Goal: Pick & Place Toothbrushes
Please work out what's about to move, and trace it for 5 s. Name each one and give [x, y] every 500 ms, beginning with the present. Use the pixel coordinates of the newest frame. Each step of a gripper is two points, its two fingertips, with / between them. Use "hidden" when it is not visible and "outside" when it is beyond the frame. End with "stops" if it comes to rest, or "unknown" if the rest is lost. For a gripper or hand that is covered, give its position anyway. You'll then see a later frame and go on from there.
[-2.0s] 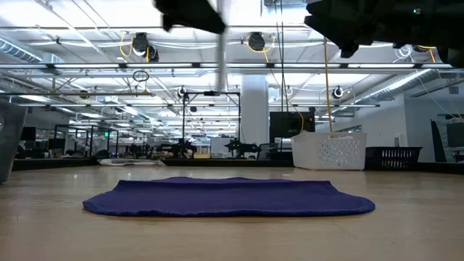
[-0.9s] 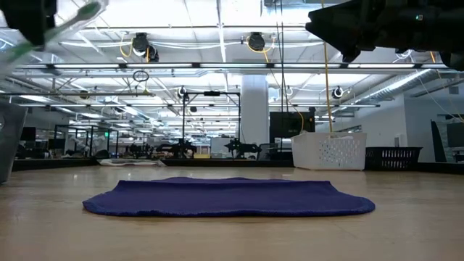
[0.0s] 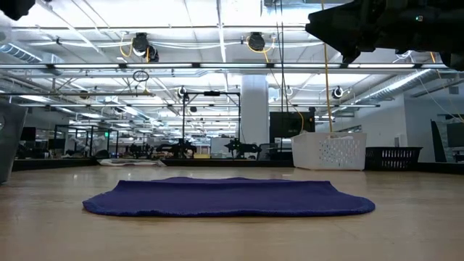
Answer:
green toothbrush in clear wrapper: [1, 35] [4, 59] [6, 83] [7, 98] stops
robot's left gripper: outside outside outside [52, 95]/[52, 97] [121, 114]/[123, 115] [151, 135]/[154, 135] [150, 151]/[154, 152] [152, 156]/[154, 157] [148, 158]/[151, 159] [147, 160]/[149, 162] [149, 161]/[150, 162]
robot's right gripper: [307, 29]/[305, 37] [307, 30]/[305, 38] [307, 31]/[305, 39] [307, 31]/[305, 39] [306, 35]/[304, 42] [307, 31]/[305, 39] [306, 33]/[305, 40] [306, 35]/[304, 43] [306, 38]/[304, 45] stops

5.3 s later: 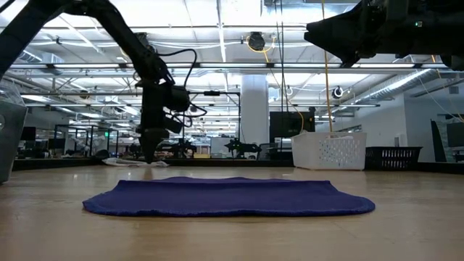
dark toothbrush in clear wrapper: [135, 162] [138, 162] [138, 162] [137, 153] [135, 144] [157, 119] [207, 95] [248, 55] [277, 51] [293, 52] [302, 54]
robot's left gripper: [148, 163]/[148, 163] [151, 161]/[152, 162] [156, 162]/[157, 165] [157, 163]/[157, 163] [160, 142]/[160, 142] [176, 106]/[176, 106] [224, 69]/[224, 69] [254, 24]/[254, 24] [280, 16]/[280, 16] [294, 10]/[294, 10] [302, 15]/[302, 15]
robot's right gripper: [306, 39]/[304, 46] [305, 42]/[304, 49] [305, 49]/[304, 55] [305, 49]/[304, 54] [305, 48]/[304, 54] [305, 48]/[304, 54] [305, 44]/[304, 51] [299, 48]/[299, 55] [296, 47]/[298, 54] [296, 47]/[298, 54] [294, 51]/[294, 52]

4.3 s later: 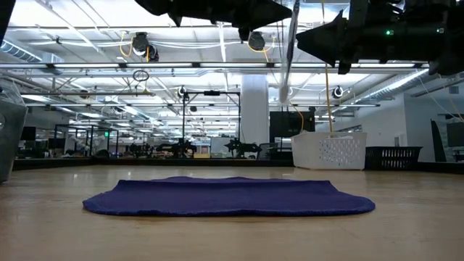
dark toothbrush in clear wrapper: [290, 51] [298, 53] [310, 58] [333, 71] [355, 85] [371, 106] [379, 117] [381, 124] hidden hidden hidden
robot's left gripper: [290, 12]/[290, 12] [303, 14]/[303, 14] [299, 23]/[300, 22] [295, 33]/[297, 28] [295, 37]/[298, 32] [296, 37]/[298, 32] [295, 38]/[298, 34] [296, 37]/[298, 33] [296, 37]/[298, 33] [284, 55]/[286, 50] [243, 45]/[245, 41]
robot's right gripper: [296, 47]/[298, 54] [294, 45]/[296, 51] [295, 54]/[295, 54] [314, 63]/[315, 63] [346, 84]/[347, 84] [363, 104]/[364, 104] [367, 116]/[368, 116] [371, 124]/[373, 124] [371, 129]/[378, 128] [357, 117]/[366, 118] [345, 75]/[345, 83]

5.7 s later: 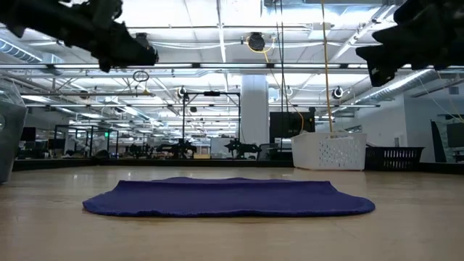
robot's left gripper: [158, 62]/[159, 59] [141, 77]/[141, 74] [129, 109]/[129, 107] stops
robot's right gripper: [372, 46]/[358, 59] [375, 85]/[363, 93] [376, 97]/[365, 105] [372, 93]/[362, 101] [356, 68]/[353, 77] [353, 77]/[352, 85] [352, 88]/[352, 95] stops

